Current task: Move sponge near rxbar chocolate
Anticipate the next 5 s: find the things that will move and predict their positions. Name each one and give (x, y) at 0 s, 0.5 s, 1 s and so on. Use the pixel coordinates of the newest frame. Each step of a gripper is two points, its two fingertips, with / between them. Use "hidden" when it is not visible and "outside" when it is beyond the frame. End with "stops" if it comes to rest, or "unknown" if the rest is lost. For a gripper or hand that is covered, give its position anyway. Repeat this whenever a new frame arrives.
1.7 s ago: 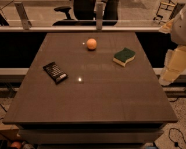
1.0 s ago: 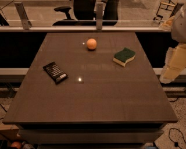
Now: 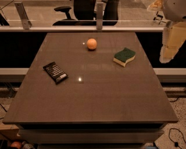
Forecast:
robot gripper: (148, 9)/(163, 62) (141, 8)/(162, 59) (134, 7)/(160, 56) (129, 7)/(158, 52) (128, 8)/(157, 48) (126, 13)/(153, 48) (125, 21)/(151, 51) (124, 29)/(150, 56) (122, 32)/(148, 58) (118, 33)/(145, 57) (112, 37)/(140, 59)

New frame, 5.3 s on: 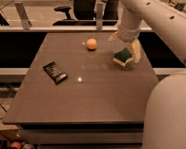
green and yellow sponge: (124, 57) (125, 57) (125, 57) (126, 58) (127, 58) (127, 58) (125, 56) (122, 55) (118, 57) (115, 61) (112, 67)
robot gripper: (109, 40)/(137, 62) (111, 46)/(135, 63) (114, 51)/(134, 65) (116, 55)/(133, 66) (118, 55)/(133, 65) (118, 55)/(131, 64) (116, 53)/(129, 62) (113, 51)/(125, 62) (108, 52)/(121, 66) (105, 55)/(117, 70) (103, 60)/(115, 77)

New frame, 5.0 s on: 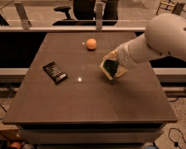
green and yellow sponge: (112, 67) (108, 66) (105, 61) (98, 57) (90, 56) (85, 59) (83, 63) (82, 66) (81, 68) (79, 68) (78, 69)
robot gripper: (103, 60)/(115, 77) (99, 59)/(112, 76) (94, 55)/(109, 70) (87, 52)/(104, 66) (80, 52)/(96, 66) (74, 55)/(91, 69) (72, 58)/(89, 71) (72, 61)/(87, 74) (71, 63)/(86, 75) (69, 63)/(85, 76) (66, 60)/(86, 77)

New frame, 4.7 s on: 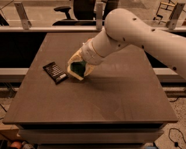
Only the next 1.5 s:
green and yellow sponge: (78, 68) (77, 69) (76, 70) (76, 71)
robot gripper: (68, 63)/(84, 76) (64, 58)/(86, 77) (60, 53)/(89, 78) (58, 50)/(90, 79)

